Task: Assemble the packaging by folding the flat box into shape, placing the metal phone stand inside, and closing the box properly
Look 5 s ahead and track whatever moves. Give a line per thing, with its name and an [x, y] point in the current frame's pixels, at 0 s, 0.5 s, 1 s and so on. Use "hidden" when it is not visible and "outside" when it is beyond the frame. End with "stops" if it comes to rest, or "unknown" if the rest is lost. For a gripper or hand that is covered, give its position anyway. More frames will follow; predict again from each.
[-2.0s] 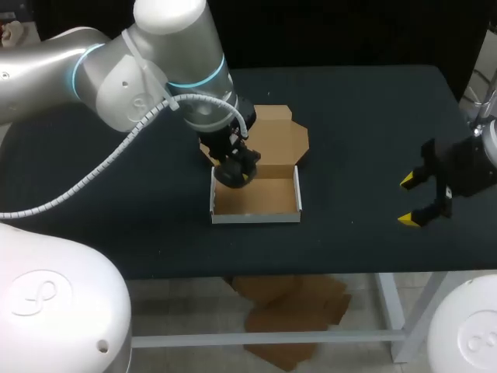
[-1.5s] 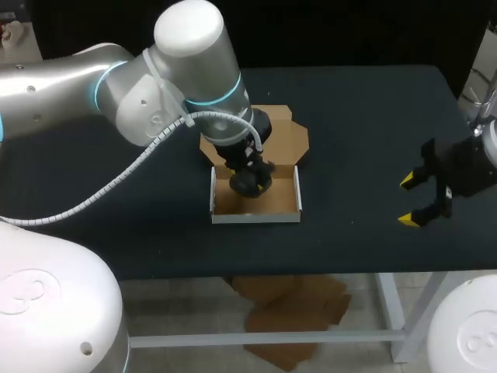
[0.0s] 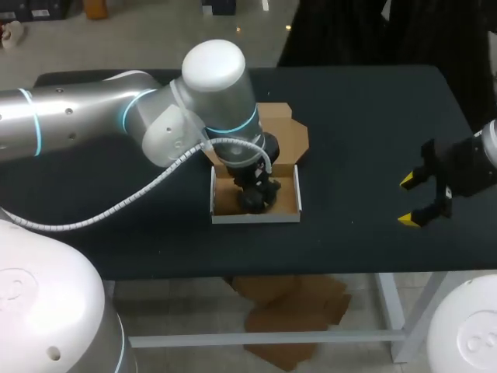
cardboard box: [255, 164] [255, 163] [255, 163] [255, 163] [255, 163] [255, 163] [255, 163] [256, 168] [254, 176] stops
dark metal phone stand: [256, 197] [257, 196] [257, 196] [257, 196] [257, 196] [258, 196] [260, 197] [260, 203] [259, 211] stops
robot's left gripper: [256, 194] [257, 188] [255, 185] [256, 180] [254, 179] [257, 190] [260, 200] [260, 214] [260, 226] [261, 229] [264, 204]

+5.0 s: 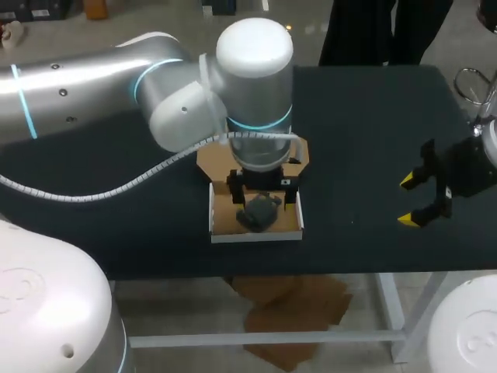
robot's left gripper: [264, 204] [243, 179] [216, 156] [193, 138] [182, 133] [182, 131] [176, 133] [181, 139] [186, 143] [195, 146] [203, 149]
robot's right gripper: [407, 200] [407, 200] [407, 200] [407, 200] [407, 200] [407, 200] [405, 195] [394, 176] [382, 162] [369, 148] [358, 138]

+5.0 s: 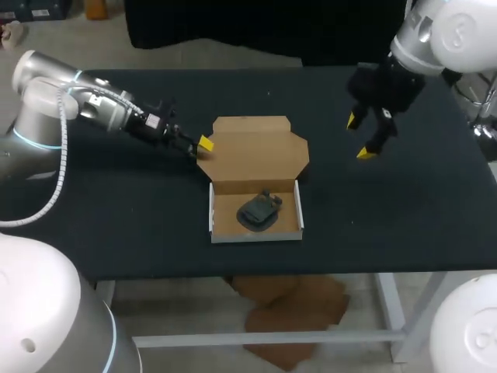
robot's left gripper: [203, 149] [209, 152] [214, 152] [214, 152] [214, 152] [215, 150] [215, 152] [213, 154] [214, 153] [213, 153] [212, 157]
robot's right gripper: [358, 138] [351, 132] [348, 130] [345, 131] [342, 131] [339, 131] [338, 130] [335, 124] [329, 117] [323, 112] [321, 107]

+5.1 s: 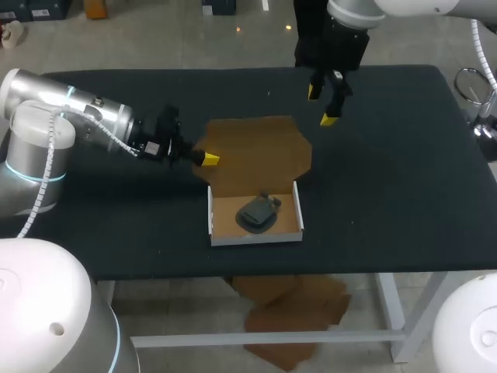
cardboard box: [254, 179] [254, 182] [255, 184] [255, 184] [256, 185] [256, 186] stops
robot's right gripper: [320, 107] [317, 106] [314, 103] [300, 92] [273, 96] [259, 108] [256, 118] [258, 126] [258, 132] [256, 136] [254, 140]

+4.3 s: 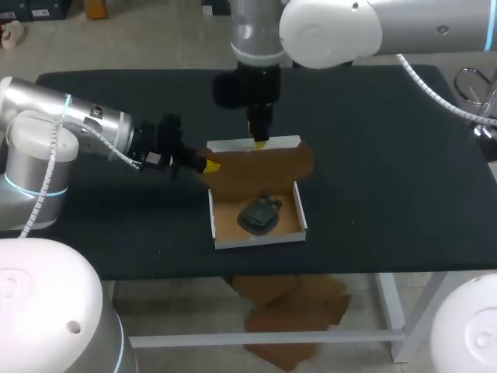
cardboard box: [256, 190] [256, 189] [256, 189] [256, 189] [256, 189] [256, 190] [255, 193] [254, 196] [255, 200] [256, 201] [254, 205]
robot's left gripper: [213, 164] [213, 164] [213, 164] [213, 164] [213, 164] [213, 164] [215, 162] [212, 171] [214, 177] [214, 174] [211, 179]
robot's right gripper: [257, 135] [254, 138] [253, 140] [251, 135] [258, 118] [258, 118] [269, 116] [278, 121] [281, 123] [282, 123] [286, 137]

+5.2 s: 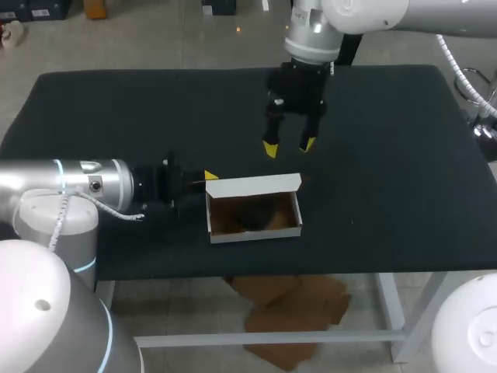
robot's left gripper: [211, 181] [210, 184] [211, 188] [212, 192] [212, 193] [211, 193] [206, 193] [186, 196] [159, 180] [169, 175] [170, 163]
robot's right gripper: [291, 148] [294, 149] [299, 162] [298, 172] [295, 179] [298, 184] stops

